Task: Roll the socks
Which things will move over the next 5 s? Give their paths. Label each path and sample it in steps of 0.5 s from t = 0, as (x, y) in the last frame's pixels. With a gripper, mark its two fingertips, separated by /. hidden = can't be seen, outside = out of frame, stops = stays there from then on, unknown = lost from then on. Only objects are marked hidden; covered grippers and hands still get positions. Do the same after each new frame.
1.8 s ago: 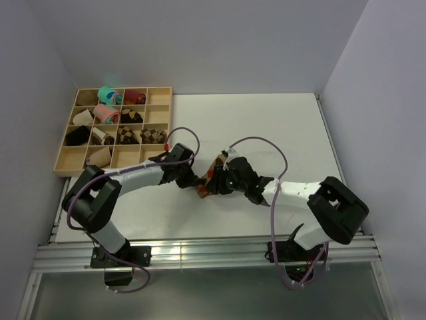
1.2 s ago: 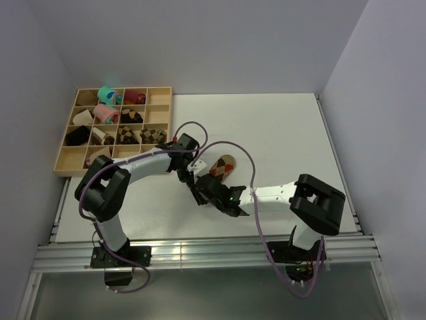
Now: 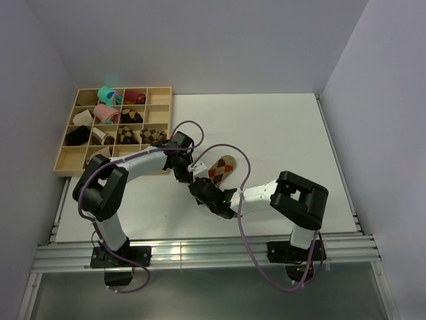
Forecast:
brown argyle sock: (216, 175) (207, 178) (209, 176) stops
robot's left gripper: (192, 181)/(197, 180) (179, 182)/(193, 172) (183, 186)/(195, 176) (188, 188)/(197, 180) (190, 186)/(199, 179) (197, 181)/(197, 181) stops
robot's right gripper: (197, 190)/(197, 190) (197, 191)/(197, 191) (201, 189)/(201, 189) (204, 188)/(204, 188) (204, 188)/(204, 188) (204, 187)/(204, 187) (200, 185)/(205, 183) (190, 191)/(197, 185) (190, 192)/(197, 186) stops

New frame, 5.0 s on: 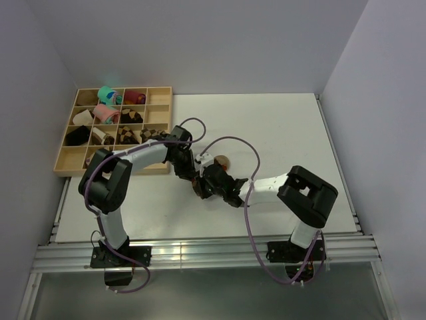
robot's left gripper: (194, 180)/(197, 179) (180, 177)/(195, 169) (189, 184)/(202, 175) (194, 183)/(203, 178) (200, 179)/(200, 179) (197, 179)/(197, 179) (196, 180)/(196, 180) (196, 181)/(196, 181) stops
robot's right gripper: (196, 188)/(196, 188) (200, 188)/(200, 188) (205, 187)/(205, 187) (206, 186)/(206, 186) (205, 184)/(211, 183) (196, 191)/(206, 181) (194, 200)/(201, 187) (200, 194)/(201, 192) (198, 199)/(202, 193) (195, 202)/(203, 193) (192, 200)/(200, 190)

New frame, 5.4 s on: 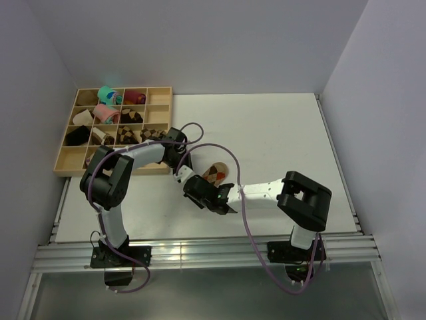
brown argyle sock: (212, 179) (212, 179) (213, 180) (213, 180) (210, 183) (207, 186) (207, 185) (207, 185) (207, 183) (208, 180) (210, 179)
robot's left gripper: (196, 184)/(197, 184) (191, 182)/(200, 178) (200, 181)/(200, 181) (199, 177)/(199, 177) (198, 175)/(198, 175) (185, 164)/(199, 160) (185, 182)/(200, 176) (191, 187)/(203, 183) (196, 184)/(197, 184) stops
robot's right gripper: (198, 195)/(198, 195) (198, 196)/(198, 196) (198, 197)/(198, 196) (201, 199)/(201, 199) (199, 197)/(200, 196) (200, 195)/(200, 195) (201, 194)/(201, 194) (201, 195)/(201, 194) (202, 193)/(203, 193) (203, 185)/(211, 177) (194, 201)/(202, 190)

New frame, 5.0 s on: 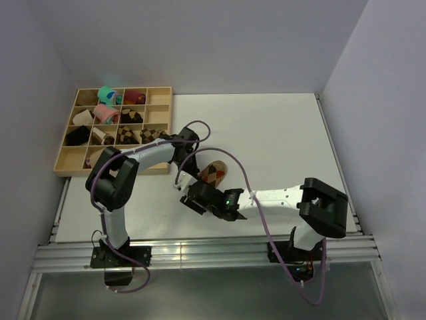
brown argyle sock: (210, 179) (209, 180) (209, 180) (207, 178) (207, 174) (207, 171) (206, 171) (205, 172) (204, 177) (205, 183) (205, 188)
robot's left gripper: (197, 183)/(198, 183) (197, 184)/(198, 183) (190, 184)/(199, 182) (179, 180)/(194, 171) (187, 184)/(200, 175) (191, 183)/(201, 175) (198, 177)/(198, 177) (197, 178)/(197, 177) (196, 180)/(196, 180) (196, 186)/(196, 186) (195, 191)/(195, 191)
robot's right gripper: (194, 201)/(202, 190) (198, 198)/(203, 189) (202, 194)/(202, 194) (202, 191)/(202, 191) (204, 188)/(204, 188) (203, 186)/(204, 186) (203, 185)/(204, 185) (201, 172)/(209, 167) (193, 189)/(203, 179) (202, 168)/(210, 163) (203, 174)/(209, 170)

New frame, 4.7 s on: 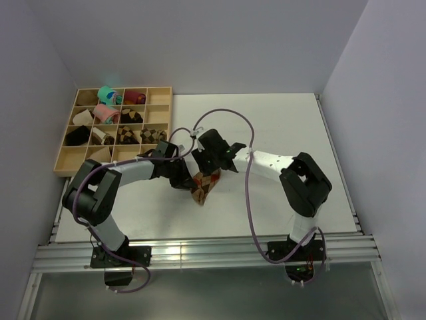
robot's left gripper: (195, 188)/(196, 188) (195, 192)/(195, 192) (194, 193)/(195, 193) (194, 194)/(195, 194) (196, 193)/(196, 193) (196, 193)/(196, 193) (195, 193)/(196, 193) (181, 193)/(196, 185) (178, 193)/(191, 183) (186, 191)/(198, 182) (182, 184)/(193, 175)
robot's right gripper: (201, 170)/(208, 166) (205, 172)/(211, 169) (210, 173)/(210, 173) (211, 169)/(214, 168) (191, 187)/(200, 178) (191, 206)/(199, 193) (197, 199)/(198, 197) (198, 198)/(199, 197) (201, 194)/(202, 193) (203, 192)/(204, 191) (203, 190)/(205, 190)

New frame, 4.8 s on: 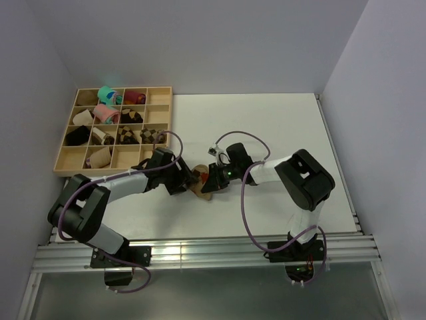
brown argyle sock: (202, 182) (200, 181) (200, 181) (197, 183) stops
robot's left gripper: (185, 189)/(197, 179) (187, 177)/(193, 173) (194, 175)/(196, 174) (194, 176)/(200, 172) (183, 172)/(197, 163) (173, 192)/(185, 181) (181, 191)/(190, 180) (186, 189)/(194, 180) (188, 186)/(189, 184) stops
robot's right gripper: (203, 191)/(204, 190) (203, 189)/(204, 188) (202, 185)/(203, 184) (199, 188)/(200, 188) (198, 188)/(199, 187) (198, 188)/(199, 187) (196, 188)/(197, 187) (191, 190)/(193, 190) (189, 191)/(191, 191) (186, 194)/(197, 187) (183, 201)/(195, 188)

